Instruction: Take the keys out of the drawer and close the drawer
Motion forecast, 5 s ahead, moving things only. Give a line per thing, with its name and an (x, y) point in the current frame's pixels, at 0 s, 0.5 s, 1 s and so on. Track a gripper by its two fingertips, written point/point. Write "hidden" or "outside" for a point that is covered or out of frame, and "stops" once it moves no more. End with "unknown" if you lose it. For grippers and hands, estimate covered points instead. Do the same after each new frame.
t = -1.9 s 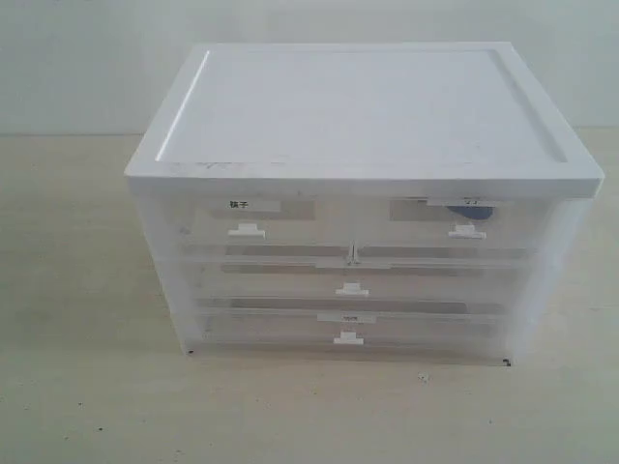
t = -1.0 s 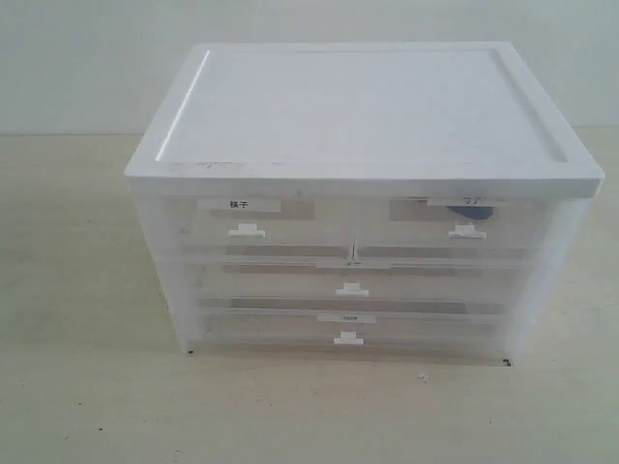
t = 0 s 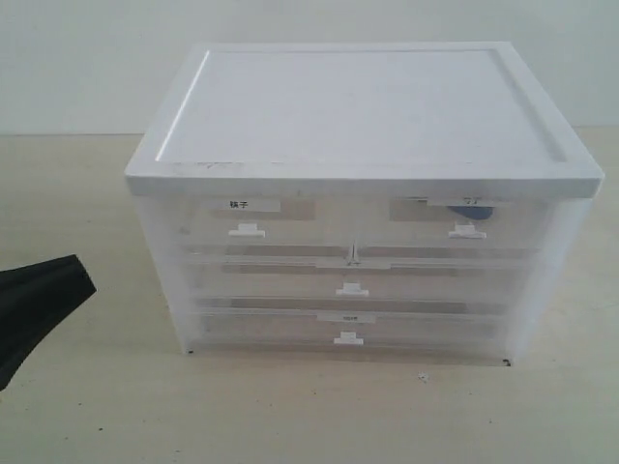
bunch of keys with blue fob: (447, 195) (447, 195) (445, 194) (443, 192) (443, 192) (443, 192) (443, 192) (443, 192) (438, 188) (435, 195) (434, 202)
robot's left gripper: (79, 273)/(81, 277) (176, 249)/(178, 252) (197, 238)/(199, 240) (198, 240)/(201, 243) (199, 241)/(201, 243) (201, 240)/(203, 243) (202, 242)/(204, 244) stops
robot's right gripper: outside outside (436, 228)/(442, 188) (499, 300)/(498, 265) (465, 288)/(464, 255) (464, 272)/(467, 240) (452, 261)/(457, 230) (462, 256)/(467, 225) (447, 244)/(452, 214) (455, 241)/(455, 240) (466, 296)/(466, 292)

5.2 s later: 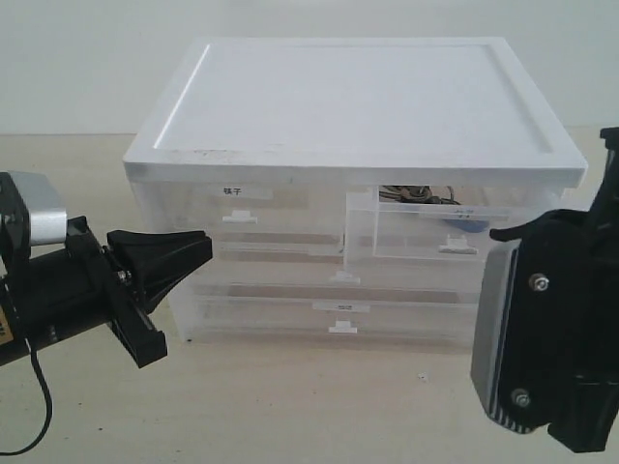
small clear plastic drawer: (458, 224) (458, 224) (458, 224) (458, 224) (458, 224) (459, 226) (461, 233) (464, 242) (477, 277) (484, 297) (484, 298)
bunch of keys with blue fob: (434, 202) (434, 202) (434, 202) (434, 202) (434, 202) (434, 203) (435, 209) (437, 217) (446, 258) (449, 283) (449, 284)
robot's left gripper: (204, 245)/(206, 247) (204, 245)/(206, 247) (205, 247)/(208, 249) (208, 250)/(210, 253) (213, 255)/(215, 257) stops
robot's right gripper: (490, 280)/(497, 232) (468, 233)/(486, 181) (449, 210)/(466, 160) (424, 226)/(436, 182) (415, 220)/(442, 154) (407, 258)/(424, 194) (416, 244)/(418, 231) (421, 261)/(421, 255) (429, 313)/(429, 309) (439, 354)/(437, 328) (452, 242)/(487, 173)

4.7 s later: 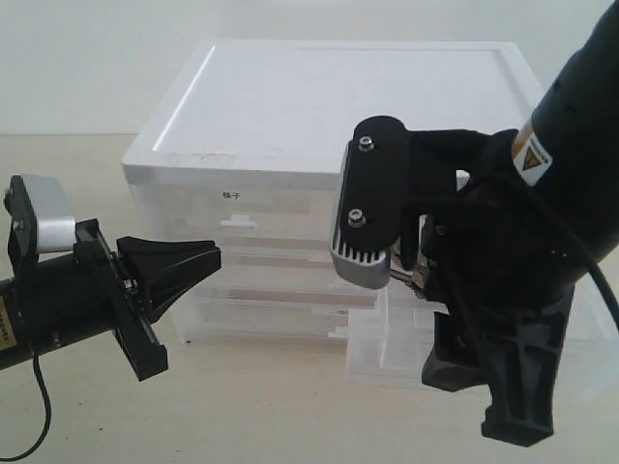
bunch of keys with blue fob: (449, 284) (449, 284) (449, 284) (448, 281) (446, 282) (446, 287) (445, 287) (451, 269) (467, 232) (461, 196) (401, 181)
robot's left gripper: (214, 255)/(216, 258) (216, 259)/(218, 261) (217, 260)/(219, 263) (217, 260)/(219, 263) (217, 260)/(219, 263) (217, 260)/(219, 263) (218, 262)/(220, 265) (218, 262)/(220, 265) (218, 262)/(220, 265) (219, 263)/(221, 266) (166, 230)/(169, 234)
robot's right gripper: (436, 379)/(433, 300) (452, 262)/(499, 210) (421, 300)/(461, 254) (436, 279)/(451, 258) (456, 229)/(457, 228) (431, 296)/(479, 230) (427, 309)/(463, 258) (435, 281)/(440, 273) (449, 237)/(454, 231) (476, 142)/(482, 135) (392, 138)/(395, 133)

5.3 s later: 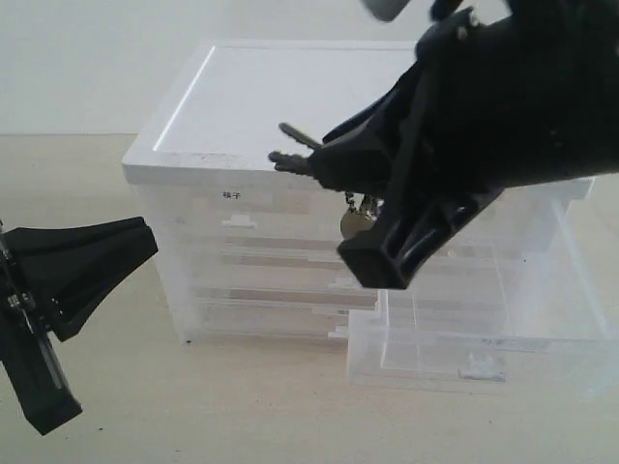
small clear plastic drawer: (484, 298) (484, 298) (484, 298) (484, 298) (484, 298) (484, 298) (484, 298) (484, 298) (484, 298) (489, 298) (497, 298)
bunch of keys with blue fob: (343, 184) (317, 237) (314, 254) (311, 259) (316, 304) (329, 420) (333, 419) (336, 418) (339, 418) (342, 415) (342, 405)
robot's left gripper: (143, 231)/(146, 235) (143, 234)/(146, 237) (143, 234)/(146, 237) (145, 236)/(147, 239) (152, 249)/(155, 253) (174, 295)/(176, 299) (292, 411)/(293, 416) (319, 436)/(322, 439) (297, 378)/(300, 380) outside (322, 416)/(325, 419)
robot's right gripper: (323, 165)/(326, 161) (286, 220)/(288, 217) (281, 253)/(284, 250) (278, 244)/(281, 241) (274, 249)/(284, 234) (265, 259)/(291, 222) (292, 140)/(323, 103) (320, 113)/(320, 112) (322, 123)/(323, 123) (328, 116)/(328, 116) (329, 124)/(329, 123)

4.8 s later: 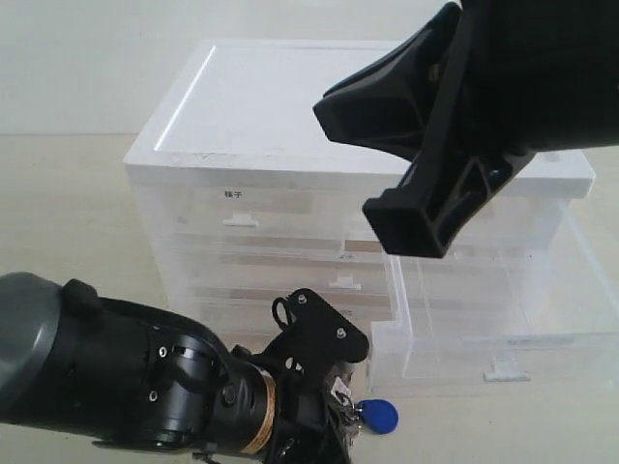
small clear plastic drawer: (497, 298) (497, 298) (497, 298) (492, 290) (485, 278) (477, 266) (473, 260) (468, 249) (457, 225) (449, 209) (448, 207)
bunch of keys with blue fob: (346, 410) (335, 397) (329, 389) stops
robot's left gripper: (337, 446)/(340, 449) (333, 390)/(337, 392) (301, 383)/(304, 386) (421, 409)/(424, 415) (411, 327)/(415, 332) (395, 287)/(399, 291) (383, 270)/(387, 273) (397, 319)/(401, 323) (392, 231)/(396, 234) (402, 268)/(406, 271) (391, 245)/(395, 248)
robot's right gripper: (328, 116)/(328, 116) (329, 127)/(330, 126) (331, 135)/(331, 134) (333, 129)/(333, 129) (333, 131)/(334, 130) (333, 132)/(334, 131) (334, 133)/(334, 132) stops

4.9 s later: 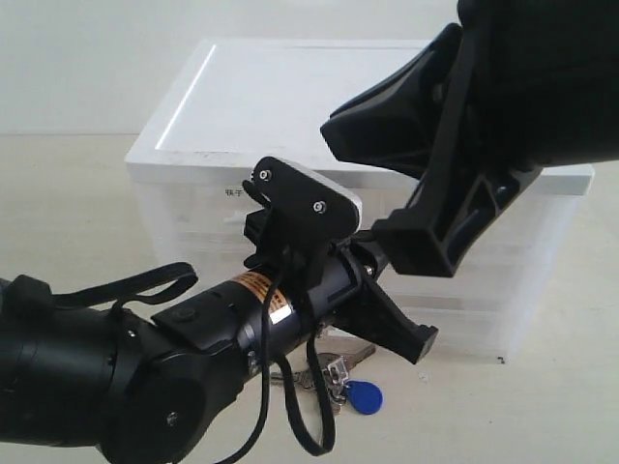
robot's left gripper: (390, 243)/(393, 245) (389, 300)/(394, 304) (152, 175)/(156, 178) outside outside outside outside outside outside outside outside
robot's right gripper: (335, 136)/(335, 136) (399, 64)/(399, 63) outside stops

